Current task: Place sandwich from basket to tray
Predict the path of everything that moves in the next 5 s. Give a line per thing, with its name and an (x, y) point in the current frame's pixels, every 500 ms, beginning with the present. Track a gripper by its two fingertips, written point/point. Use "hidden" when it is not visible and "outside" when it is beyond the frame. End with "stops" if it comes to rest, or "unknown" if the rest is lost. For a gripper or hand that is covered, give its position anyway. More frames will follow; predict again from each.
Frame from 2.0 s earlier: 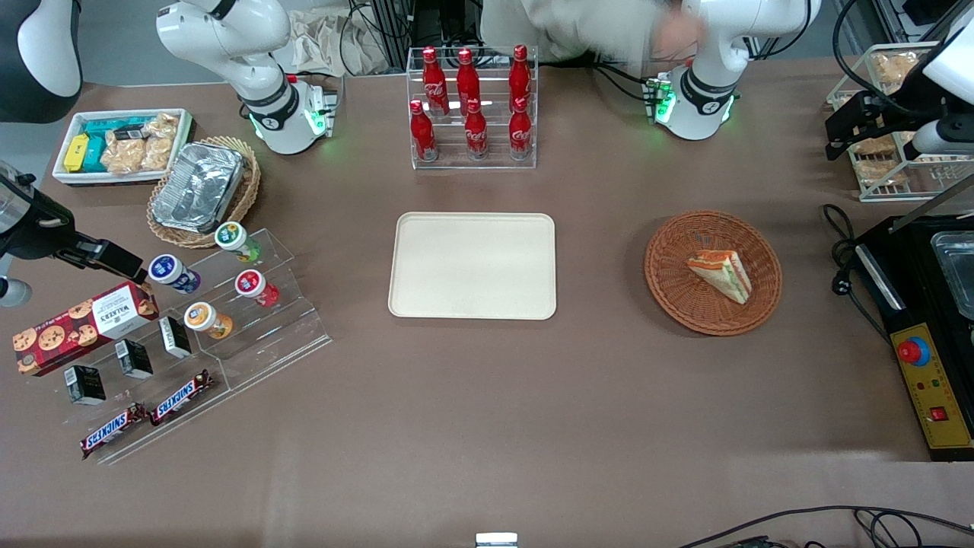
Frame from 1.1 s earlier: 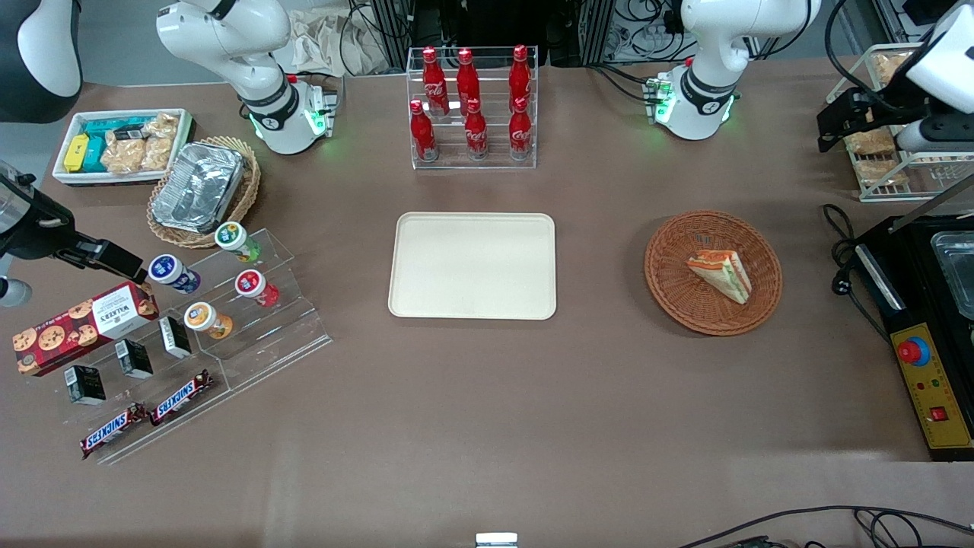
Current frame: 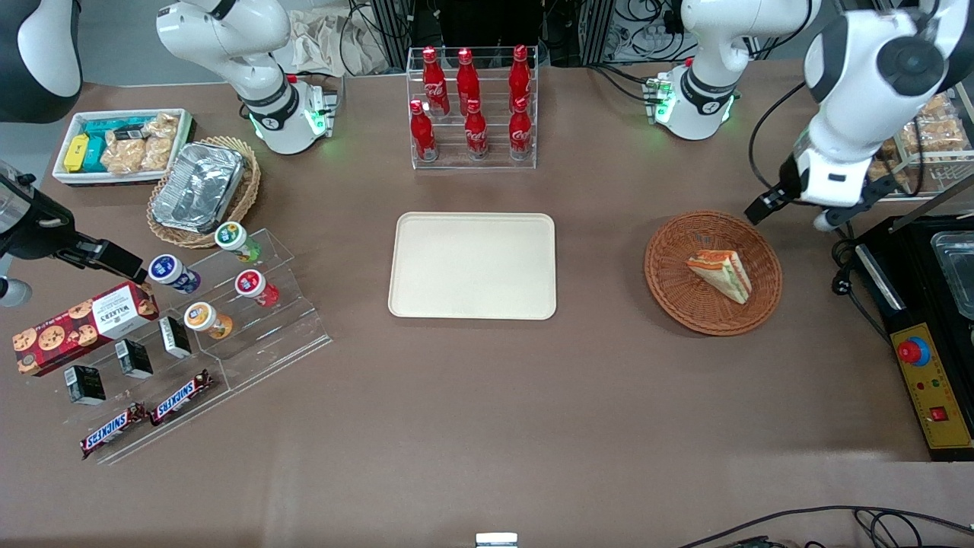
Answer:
wrapped triangular sandwich: (723, 274) (723, 274) (723, 274) (723, 274) (723, 274) (722, 275) (725, 269) (739, 248) (761, 218) (741, 192) (669, 183)
gripper: (755, 222)/(793, 197) (737, 247)/(767, 221) (731, 269)/(758, 241) (725, 278)/(749, 249) (721, 286)/(743, 257) (714, 286)/(733, 259) (718, 273)/(726, 262) (741, 243)/(748, 234) (782, 204)/(791, 198) (734, 177)/(743, 173) (660, 161)/(669, 159)

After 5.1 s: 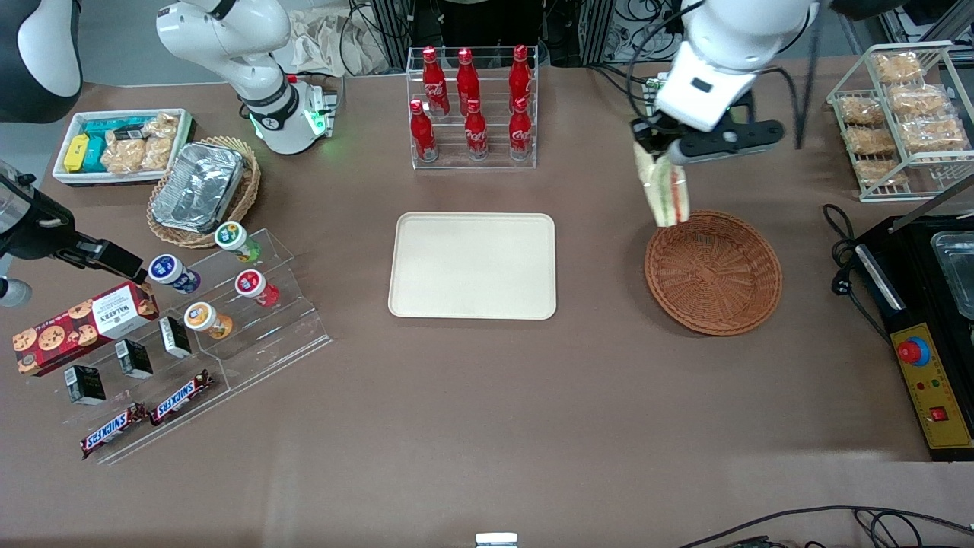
wrapped triangular sandwich: (662, 183) (611, 210) (570, 223) (544, 248) (529, 268) stops
gripper: (653, 162)/(662, 160) (599, 188)/(608, 187) (558, 199)/(566, 198) (522, 225)/(530, 224) (517, 246)/(525, 245) (522, 258)/(529, 258) (519, 259)/(534, 258) (525, 254)/(566, 247) (578, 251)/(624, 234) (655, 264)/(705, 245) (717, 251)/(772, 237)

